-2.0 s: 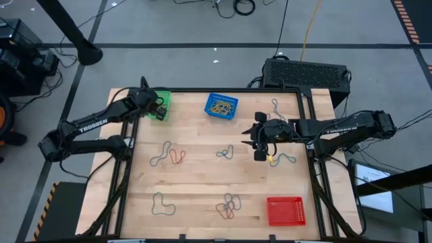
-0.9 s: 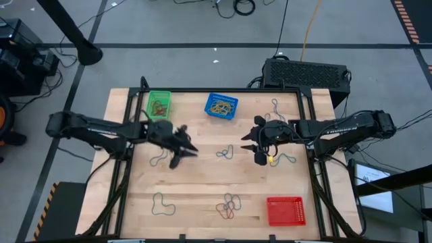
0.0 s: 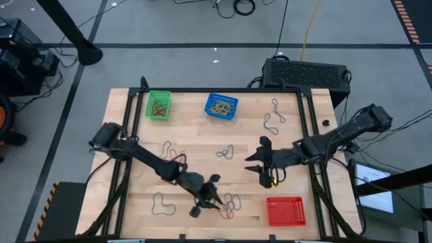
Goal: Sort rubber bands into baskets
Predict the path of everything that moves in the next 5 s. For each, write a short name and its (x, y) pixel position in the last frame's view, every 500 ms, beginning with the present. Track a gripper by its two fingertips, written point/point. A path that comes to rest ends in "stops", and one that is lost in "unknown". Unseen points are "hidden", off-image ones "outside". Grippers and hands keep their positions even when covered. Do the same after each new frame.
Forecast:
red rubber band: (225, 211) (225, 211) (225, 211) (226, 211) (226, 207) (223, 204) (220, 200) (213, 187) (199, 157) (185, 128) (175, 111)
grey rubber band: (232, 202) (232, 202) (232, 202) (232, 202) (232, 203) (230, 203) (229, 203) (227, 203) (226, 203) stops
robot's left gripper: (222, 205)/(220, 209) (235, 200)/(233, 204) (234, 201)/(232, 206) (233, 203)/(232, 205) (234, 206)/(234, 206) (230, 200)/(230, 200) (225, 196)/(225, 196) (216, 195)/(216, 195) (207, 164)/(207, 165) (189, 125)/(189, 125) (168, 95)/(168, 95)
robot's right gripper: (245, 168)/(245, 161) (243, 179)/(243, 172) (243, 179)/(243, 172) (243, 179)/(243, 172) (244, 180)/(243, 172) (244, 180)/(243, 173) (244, 180)/(243, 173) (242, 185)/(242, 178) (237, 185)/(236, 177) (229, 166)/(229, 158) (226, 142)/(227, 135)

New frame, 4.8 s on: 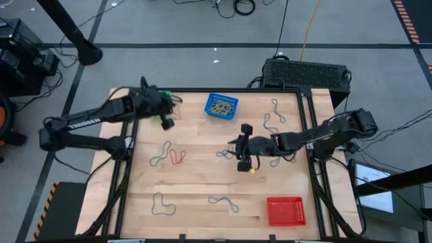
red rubber band: (175, 111) hidden (160, 108) hidden hidden hidden (160, 108) hidden hidden (160, 108) (160, 108)
robot's left gripper: (176, 106)/(176, 106) (157, 88)/(157, 88) (151, 92)/(151, 92) (155, 98)/(155, 98) (156, 103)/(156, 103) (152, 101)/(153, 102) (148, 97)/(153, 101) (165, 103)/(169, 107) (188, 124)/(189, 130) (189, 155)/(189, 161) (181, 160)/(182, 165)
robot's right gripper: (227, 150)/(228, 143) (229, 128)/(230, 122) (232, 121)/(233, 115) (238, 117)/(239, 111) (243, 117)/(245, 110) (243, 117)/(245, 111) (243, 117)/(245, 111) (243, 116)/(245, 110) (247, 119)/(248, 113) (252, 126)/(254, 121) (252, 127)/(254, 121)

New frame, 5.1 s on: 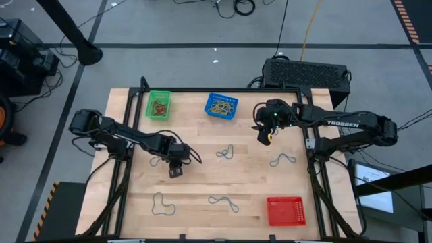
robot's left gripper: (180, 159)/(181, 164) (179, 159)/(180, 163) (184, 157)/(184, 157) (179, 117)/(179, 117) (161, 93)/(161, 93) (156, 94)/(156, 94) (159, 104)/(159, 104) (159, 108)/(159, 108) (156, 103)/(159, 105) (175, 98)/(178, 100) (206, 119)/(207, 123)
robot's right gripper: (252, 127)/(254, 121) (252, 127)/(253, 121) (252, 127)/(253, 121) (251, 126)/(252, 120) (251, 126)/(252, 120) (250, 126)/(252, 120) (249, 126)/(251, 119) (248, 124)/(249, 118) (250, 124)/(252, 118) (265, 119)/(268, 115) (273, 114)/(277, 111)

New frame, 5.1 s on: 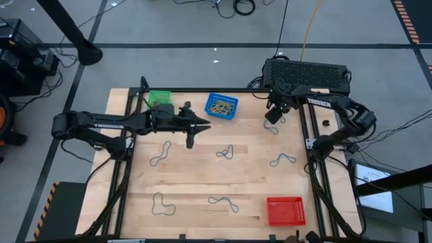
grey rubber band: (278, 111) (278, 111) (278, 111) (277, 110) (267, 123) (260, 138) (254, 150) (252, 151) (251, 151) (250, 151) (247, 160)
robot's left gripper: (210, 122)/(210, 126) (214, 126)/(214, 130) (213, 126)/(214, 130) (214, 129)/(215, 133) (228, 139)/(227, 143) (239, 139)/(238, 150) (250, 139)/(248, 152) (251, 146)/(247, 159) (250, 151)/(249, 153) (249, 151)/(249, 151) (243, 157)/(243, 157)
robot's right gripper: (275, 113)/(279, 110) (275, 115)/(279, 112) (277, 116)/(278, 115) (280, 111)/(280, 111) (266, 119)/(266, 119) (255, 138)/(255, 138) (251, 151)/(251, 151) (250, 150)/(250, 150) (250, 150)/(250, 150) (253, 151)/(253, 150) (263, 153)/(263, 148)

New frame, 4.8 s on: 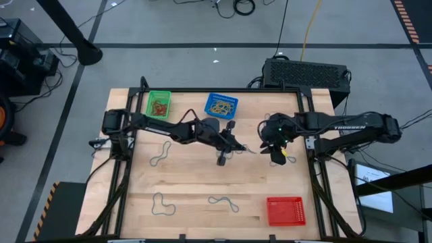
grey rubber band: (248, 150) (247, 175) (270, 198) (284, 212) (284, 213) (280, 212) stops
robot's left gripper: (246, 149)/(246, 150) (248, 173)/(248, 173) (272, 201)/(272, 201) (289, 213)/(289, 213) (289, 212)/(289, 212) (284, 208)/(283, 212) (279, 201)/(277, 209) (238, 174)/(235, 180) (209, 144)/(209, 152) (209, 141)/(209, 148) (208, 137)/(209, 144)
robot's right gripper: (261, 153)/(260, 149) (264, 153)/(265, 148) (267, 154)/(267, 149) (269, 154)/(269, 150) (269, 154)/(269, 150) (269, 154)/(269, 150) (269, 154)/(269, 150) (276, 151)/(277, 147) (282, 154)/(283, 149) (284, 155)/(285, 151) (284, 157)/(284, 152)

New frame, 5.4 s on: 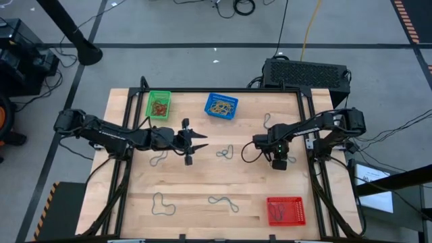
grey rubber band: (283, 159) (279, 157) hidden hidden hidden hidden hidden hidden hidden (288, 211) (288, 211)
robot's left gripper: (208, 137)/(209, 144) (208, 137)/(209, 144) (208, 139)/(209, 147) (208, 141)/(208, 148) (209, 141)/(209, 149) (208, 142)/(208, 149) (208, 142)/(208, 149) (208, 142)/(208, 149) (200, 146)/(200, 153) (190, 142)/(191, 148) (190, 137)/(191, 144)
robot's right gripper: (282, 157)/(282, 154) (279, 154)/(279, 154) (275, 164)/(275, 164) (286, 194)/(286, 194) (290, 207)/(290, 207) (291, 205)/(291, 205) (293, 206)/(294, 204) (294, 208)/(295, 204) (262, 195)/(262, 191) (227, 164)/(227, 161) (223, 155)/(223, 152)

